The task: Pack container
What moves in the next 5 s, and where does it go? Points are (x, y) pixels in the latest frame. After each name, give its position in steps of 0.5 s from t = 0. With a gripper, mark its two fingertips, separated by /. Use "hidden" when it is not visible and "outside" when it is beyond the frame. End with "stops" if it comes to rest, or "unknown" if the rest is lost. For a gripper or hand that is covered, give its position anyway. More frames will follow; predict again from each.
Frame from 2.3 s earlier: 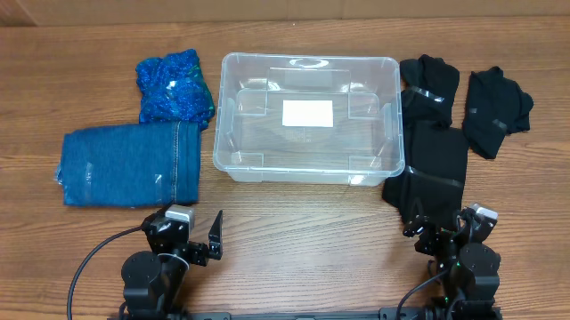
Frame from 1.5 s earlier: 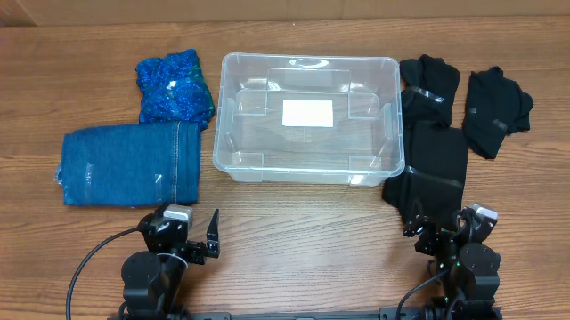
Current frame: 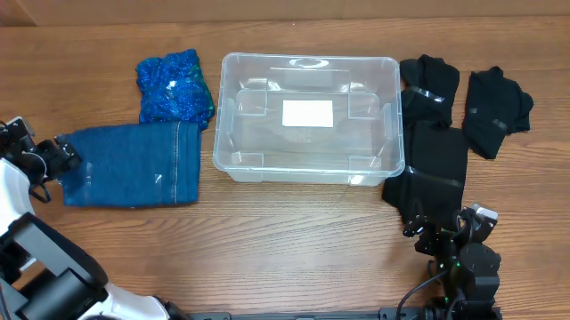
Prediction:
folded blue jeans: (130, 164) (170, 134) (210, 103) (247, 82) (272, 100) (296, 118) (311, 129) stops
sparkly blue fabric bundle: (175, 89) (176, 91) (178, 93) (180, 95) (180, 95) (180, 95) (183, 95) (176, 73) (234, 87) (269, 110) (261, 115)
left gripper: (62, 139)/(77, 162) (111, 106)/(120, 129) (159, 73)/(163, 97) (195, 48)/(196, 72) (179, 57)/(185, 76) (164, 66)/(175, 81) (165, 80)/(175, 90) (166, 61)/(170, 68) (234, 70)/(237, 78) (278, 89)/(281, 99) (243, 78)/(249, 91)

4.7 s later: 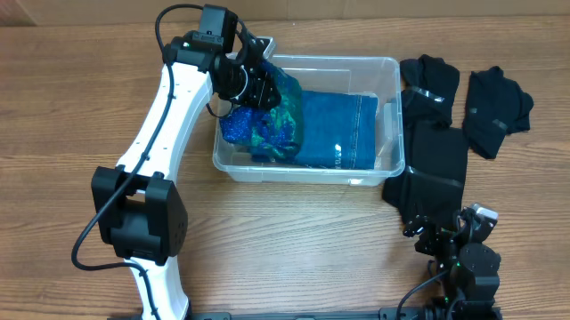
large folded black garment: (430, 177) (430, 177) (430, 177) (430, 177) (430, 177) (430, 177) (430, 177) (430, 177) (412, 166) (383, 147) (353, 128)
left gripper: (274, 89)/(277, 100) (223, 71)/(231, 84) (261, 116)/(256, 138) (265, 99)/(262, 120) (268, 82)/(267, 103) (212, 21)/(216, 55) (155, 7)/(194, 42) stops
right gripper: (415, 216)/(460, 212) (415, 216)/(460, 212) (415, 216)/(460, 212) (399, 210)/(444, 203) (383, 204)/(427, 194) (392, 194)/(436, 180) (460, 153)/(474, 135) (456, 158)/(466, 143) (435, 151)/(442, 136) (402, 136)/(407, 119) (369, 121)/(372, 103)

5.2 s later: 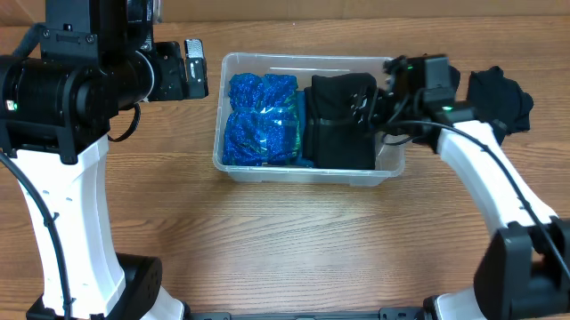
small black cloth bundle: (428, 97) (428, 97) (429, 100) (413, 108) (338, 88) (298, 68) (320, 119) (322, 127) stops
small black cloth bundle: (496, 110) (496, 110) (496, 110) (496, 110) (496, 110) (496, 110) (496, 110) (495, 111) (489, 109) (485, 93) (331, 92)
right gripper: (355, 116)/(358, 96) (403, 113)/(409, 89) (442, 110)/(449, 93) (427, 109)/(431, 95) (354, 101)/(357, 86) (310, 84)/(313, 72) (347, 124)/(350, 104) (426, 119)/(434, 101) (484, 116)/(492, 103) (490, 100)/(495, 90) (340, 105)/(346, 88)

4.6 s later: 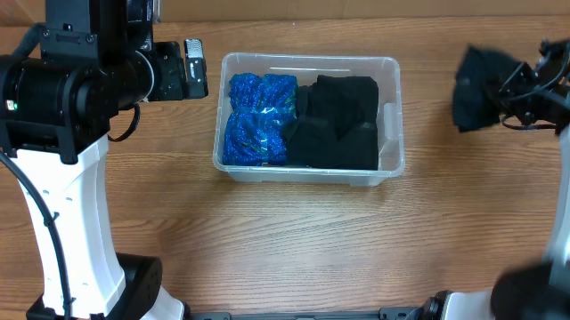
small black cloth bundle: (484, 89) (292, 93) (288, 107) (285, 118) stops
left gripper: (155, 7)/(194, 42) (155, 7)/(194, 42) (155, 7)/(194, 42) (155, 7)/(194, 42) (155, 7)/(194, 42) (155, 7)/(194, 42) (143, 25)/(193, 54) (128, 48)/(192, 68) (120, 91)/(192, 101) (135, 178)/(192, 175) (137, 203)/(187, 194)
right gripper: (491, 96)/(495, 85) (303, 107)/(308, 89) (348, 131)/(349, 98) (398, 156)/(406, 122) (446, 181)/(499, 194) (411, 201)/(459, 207) (403, 205)/(451, 210) stops

